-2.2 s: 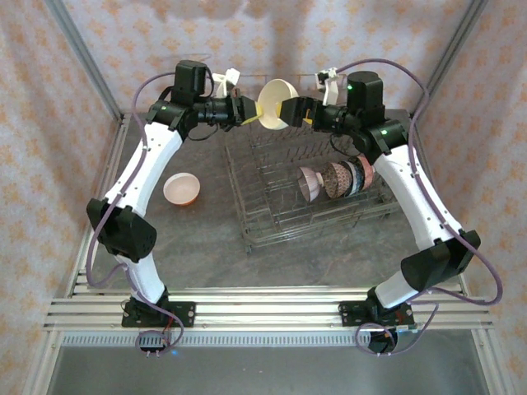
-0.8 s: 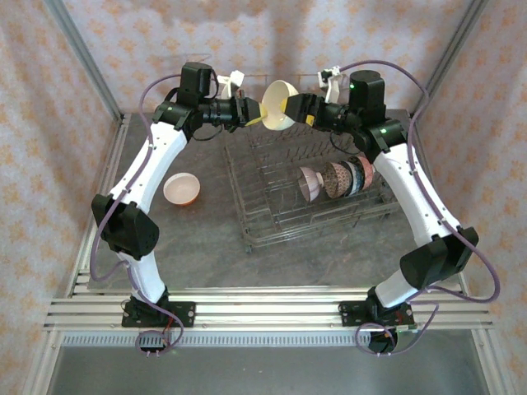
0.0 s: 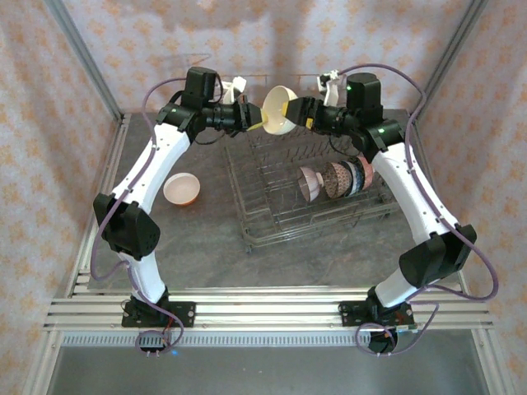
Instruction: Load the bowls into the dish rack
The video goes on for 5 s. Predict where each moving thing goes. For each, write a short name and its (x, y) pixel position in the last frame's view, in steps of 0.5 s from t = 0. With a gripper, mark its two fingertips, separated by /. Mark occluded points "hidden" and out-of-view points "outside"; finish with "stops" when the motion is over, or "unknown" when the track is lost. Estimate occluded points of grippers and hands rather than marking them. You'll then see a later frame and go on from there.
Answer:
cream bowl: (281, 110) (281, 118) (296, 140) (296, 154) (293, 167) (289, 178) (286, 184) (285, 188) (283, 192) stops
robot's left gripper: (266, 119)/(266, 119) (265, 128)/(270, 125) (260, 132)/(269, 128) (234, 130)/(244, 126) (216, 142)/(227, 138) (208, 148)/(220, 145) (209, 154)/(220, 150) stops
robot's right gripper: (283, 111)/(295, 116) (282, 119)/(295, 124) (293, 137)/(310, 142) (289, 160)/(309, 159) (288, 169)/(308, 166) (281, 176)/(301, 172) (275, 184)/(294, 179) (274, 185)/(293, 180) (272, 193)/(290, 187) stops

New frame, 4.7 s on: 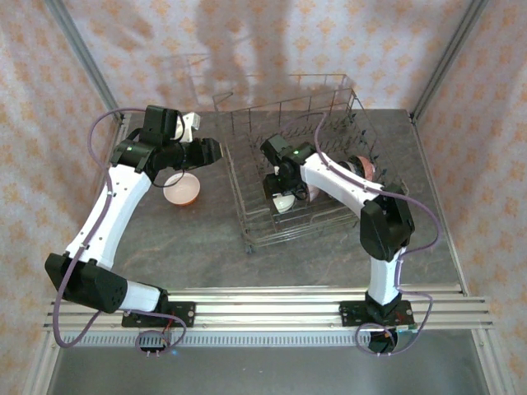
orange bowl with white inside: (181, 189) (181, 189) (181, 189) (181, 189) (181, 189) (181, 189) (182, 189) (186, 188) (191, 183) (206, 157) (222, 132)
robot's left gripper: (208, 157)/(220, 153) (208, 156)/(219, 153) (207, 158)/(218, 154) (201, 157)/(213, 152) (164, 178)/(179, 168) (160, 202)/(176, 191) (166, 204)/(178, 196) (173, 199)/(179, 196) (175, 197)/(176, 196) (173, 183)/(175, 182) (198, 136)/(199, 135)
robot's right gripper: (272, 194)/(290, 190) (272, 194)/(292, 189) (273, 191)/(296, 186) (271, 188)/(295, 182) (264, 173)/(290, 167) (279, 162)/(306, 157) (285, 159)/(312, 155) (282, 161)/(309, 157) (283, 165)/(309, 161) (283, 160)/(310, 158) (270, 148)/(293, 151)

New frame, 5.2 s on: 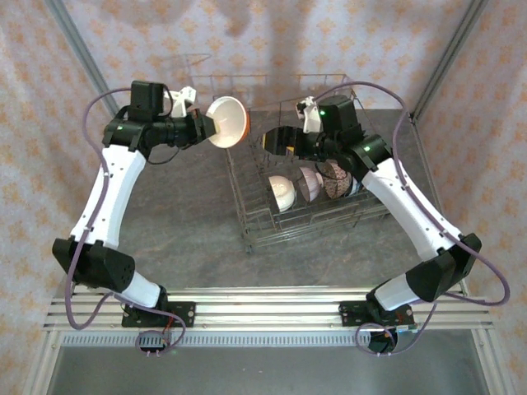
orange bowl with white inside: (228, 122) (254, 126) (266, 128) (267, 128) (268, 128) (272, 130) (283, 126) (298, 119) (303, 120) (301, 127) (300, 132)
robot's left gripper: (216, 130)/(217, 129) (245, 134)/(246, 133) (257, 135)/(258, 135) (260, 136)/(260, 135) (259, 136)/(260, 135) (258, 136)/(263, 133) (241, 127)/(255, 122) (202, 141)/(221, 136) (196, 155)/(215, 150) stops
robot's right gripper: (265, 142)/(287, 145) (264, 137)/(285, 138) (261, 134)/(280, 136) (263, 129)/(278, 133) (266, 128)/(278, 132) (269, 132)/(282, 136) (290, 120)/(305, 127) (294, 110)/(312, 111) (296, 125)/(313, 122) (294, 130)/(311, 125) (291, 131)/(307, 125)

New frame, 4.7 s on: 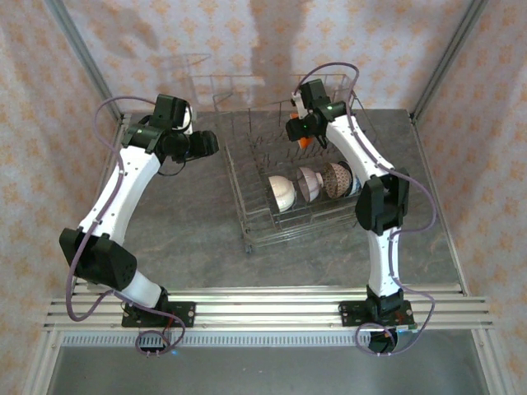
orange bowl with white inside: (301, 130) (299, 133) (298, 136) (297, 139) stops
robot's left gripper: (195, 152)/(213, 147) (196, 154)/(215, 148) (195, 161)/(214, 155) (194, 165)/(213, 160) (194, 167)/(213, 162) (194, 170)/(213, 164) (196, 168)/(214, 163) (197, 168)/(215, 162) (210, 171)/(230, 167) (216, 178)/(237, 177) (171, 172)/(197, 170)
robot's right gripper: (293, 132)/(310, 127) (290, 134)/(305, 127) (288, 139)/(303, 131) (287, 143)/(302, 134) (287, 143)/(302, 134) (287, 143)/(306, 131) (287, 142)/(308, 130) (278, 136)/(301, 124) (296, 134)/(324, 125) (340, 160)/(372, 159) (406, 169)/(432, 183)

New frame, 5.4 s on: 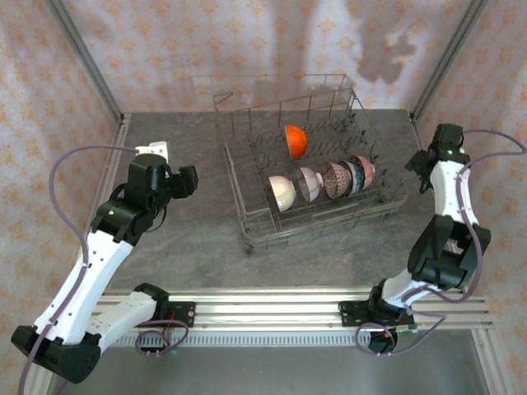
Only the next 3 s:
cream bowl: (282, 193) (276, 193) (263, 194) (249, 194) (245, 193) stops
orange bowl with white inside: (296, 142) (291, 142) (283, 144) (274, 144) stops
wire dish rack: (306, 170) (300, 170) (290, 171) (278, 171) (273, 170) stops
lilac striped bowl: (310, 184) (304, 185) (291, 188) (278, 189) (274, 188) stops
brown patterned bowl: (337, 180) (331, 182) (319, 187) (307, 190) stops
blue and white bowl: (347, 179) (342, 180) (331, 186) (319, 190) stops
dark patterned bowl: (354, 176) (349, 178) (338, 184) (326, 188) stops
pink bowl: (363, 173) (358, 175) (348, 181) (336, 186) stops
robot's left gripper: (163, 173)/(189, 170) (154, 175)/(179, 169) (158, 181)/(182, 176) (155, 178)/(179, 172) (133, 195)/(163, 187) (137, 197)/(167, 189) (150, 188)/(178, 183)
robot's right gripper: (416, 168)/(437, 183) (406, 178)/(426, 193) (391, 191)/(412, 204) (369, 196)/(395, 207) (376, 189)/(402, 202) (364, 176)/(390, 186) (358, 176)/(384, 183)

